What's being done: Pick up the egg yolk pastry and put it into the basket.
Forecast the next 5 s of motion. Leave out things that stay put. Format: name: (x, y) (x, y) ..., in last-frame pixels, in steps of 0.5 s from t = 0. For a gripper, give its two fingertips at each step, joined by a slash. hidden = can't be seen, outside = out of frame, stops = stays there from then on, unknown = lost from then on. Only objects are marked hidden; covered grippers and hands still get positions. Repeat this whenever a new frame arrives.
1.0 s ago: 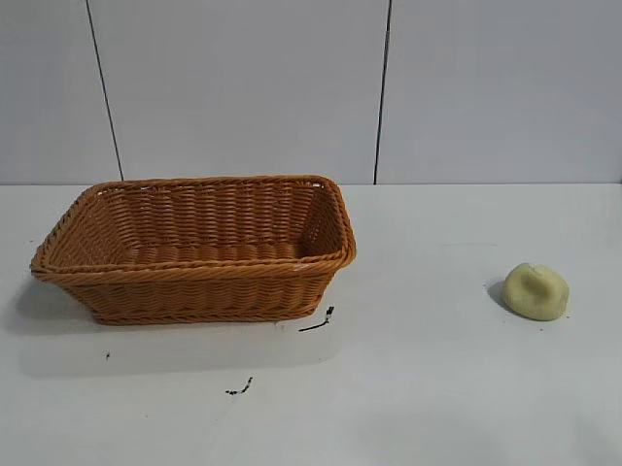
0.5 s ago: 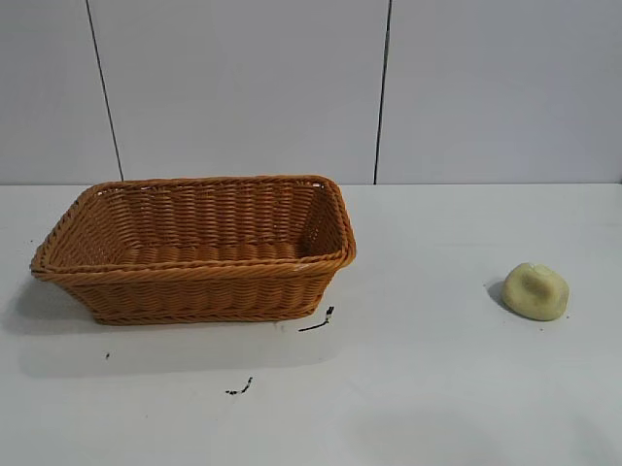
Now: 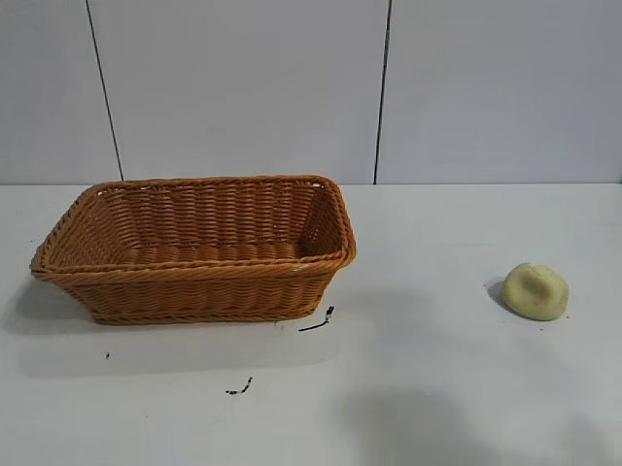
pale yellow egg yolk pastry: (535, 291) (535, 291) (535, 291) (535, 291) (536, 290) (545, 261) (543, 149) (432, 82) (308, 139) (237, 232) (225, 252)
black robot gripper: outside outside outside (503, 272)/(595, 267) (502, 300)/(576, 294) (537, 271)/(556, 262) (533, 159)/(553, 149) (422, 91)/(443, 81) (298, 146)/(319, 136) (224, 234)/(246, 226) (231, 207)/(306, 190)

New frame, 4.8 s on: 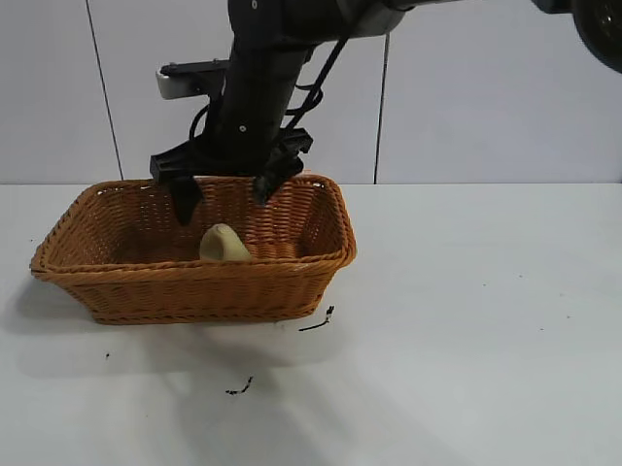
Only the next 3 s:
black robot gripper: (185, 224)/(259, 204) (300, 181)/(375, 168) (415, 138)/(491, 133) (476, 108)/(563, 106) (562, 60)/(620, 59) outside outside

